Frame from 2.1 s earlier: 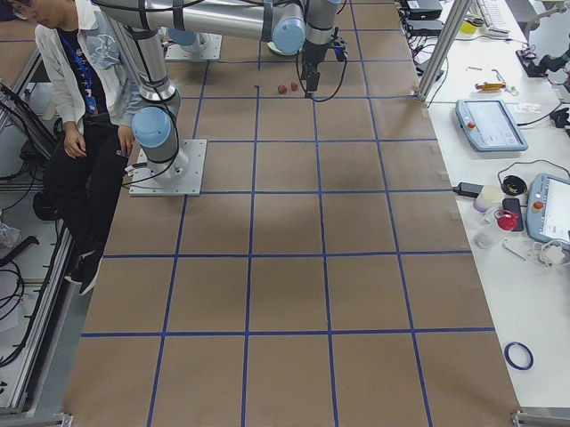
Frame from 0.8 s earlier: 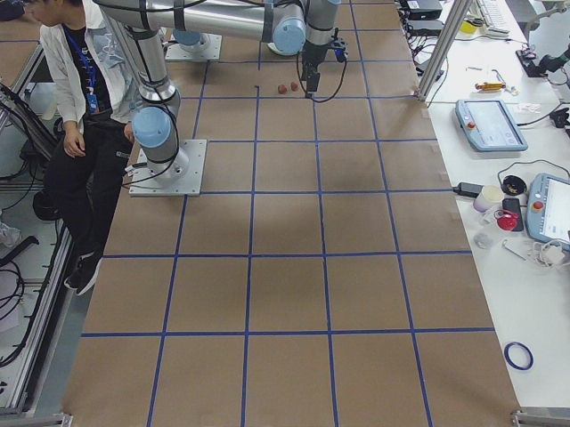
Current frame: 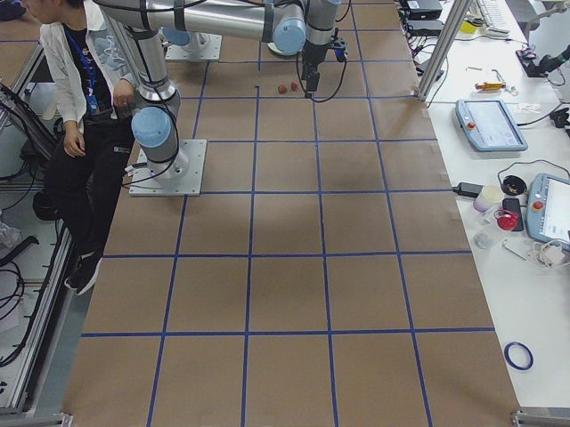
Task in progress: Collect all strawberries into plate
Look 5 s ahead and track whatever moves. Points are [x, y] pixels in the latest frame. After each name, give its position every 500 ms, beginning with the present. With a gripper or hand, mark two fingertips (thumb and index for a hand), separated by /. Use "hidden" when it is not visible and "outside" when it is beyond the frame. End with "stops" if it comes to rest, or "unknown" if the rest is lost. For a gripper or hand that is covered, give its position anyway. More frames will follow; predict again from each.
hand on the left: [84, 149]/[84, 156] [76, 130]/[78, 139] [68, 110]/[73, 122] [61, 90]/[68, 106] [50, 90]/[41, 95] [52, 90]/[46, 98] [55, 91]/[56, 103] [59, 92]/[62, 104] [63, 93]/[68, 105] [62, 93]/[67, 104] [69, 114]/[71, 123]
hand on the right: [117, 97]/[118, 106] [101, 94]/[100, 105] [86, 92]/[82, 104] [71, 89]/[63, 103] stops
robot's left gripper: [306, 40]/[309, 52] [305, 58]/[311, 68] [302, 70]/[308, 80] [296, 79]/[300, 88] [293, 82]/[296, 90] [294, 84]/[296, 88] [300, 71]/[301, 75] [302, 45]/[303, 50] [298, 33]/[297, 37] [297, 30]/[295, 38] [302, 31]/[302, 43]

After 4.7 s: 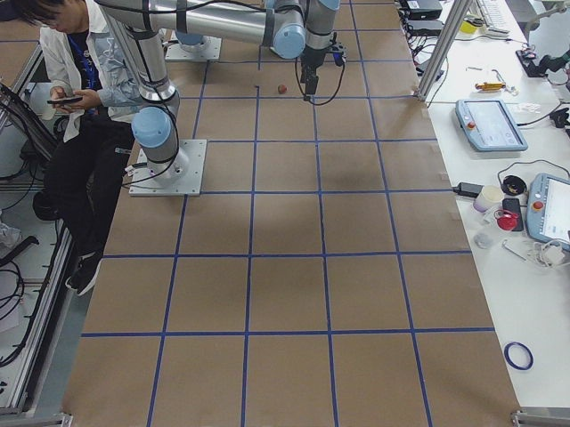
hand on the left: [61, 93]/[65, 104] [74, 128]/[75, 135] [61, 122]/[59, 131] [46, 117]/[44, 128] [44, 139]/[45, 147] [52, 155]/[51, 163] [67, 168]/[61, 178] [73, 169]/[65, 180] [73, 166]/[66, 176] [70, 161]/[65, 168] [58, 119]/[51, 121]
hand on the right: [74, 93]/[65, 105] [71, 89]/[63, 101] [69, 97]/[63, 109] [70, 116]/[66, 126] [72, 137]/[72, 146] [75, 146]/[76, 153] [79, 145]/[79, 152] [74, 145]/[75, 153] [65, 144]/[65, 153] [55, 135]/[56, 144] [60, 125]/[59, 135]
robot's left gripper: [299, 28]/[297, 38] [301, 38]/[302, 50] [296, 55]/[296, 67] [292, 68]/[293, 79] [287, 76]/[288, 87] [281, 82]/[282, 92] [279, 86]/[280, 91] [283, 82]/[284, 86] [296, 58]/[297, 62] [297, 36]/[296, 40] [295, 30]/[293, 37]

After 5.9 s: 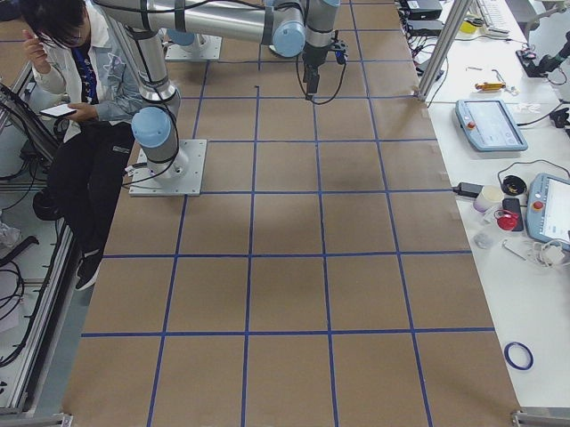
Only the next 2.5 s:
hand on the left: [37, 41]/[25, 31] [37, 43]/[23, 33] [37, 46]/[20, 34] [24, 55]/[13, 54] [6, 67]/[5, 78] [70, 128]/[70, 134]
robot's left gripper: [313, 0]/[314, 14] [300, 1]/[300, 13] outside outside outside/[292, 4] outside/[293, 5]
robot's right gripper: [306, 84]/[308, 100] [308, 72]/[310, 88] [308, 72]/[311, 88] [309, 69]/[312, 85] [307, 62]/[310, 78] [306, 61]/[310, 77]

